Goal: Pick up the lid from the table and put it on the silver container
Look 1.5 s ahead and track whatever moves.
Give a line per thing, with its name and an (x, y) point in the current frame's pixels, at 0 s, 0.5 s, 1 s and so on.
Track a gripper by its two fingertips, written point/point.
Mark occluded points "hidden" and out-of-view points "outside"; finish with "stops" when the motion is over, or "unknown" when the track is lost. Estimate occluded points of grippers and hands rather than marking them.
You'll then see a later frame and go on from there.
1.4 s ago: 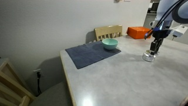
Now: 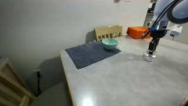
gripper: (153, 50)/(151, 54) (151, 51)/(149, 54) (152, 49)/(149, 54) (154, 45)/(151, 50)

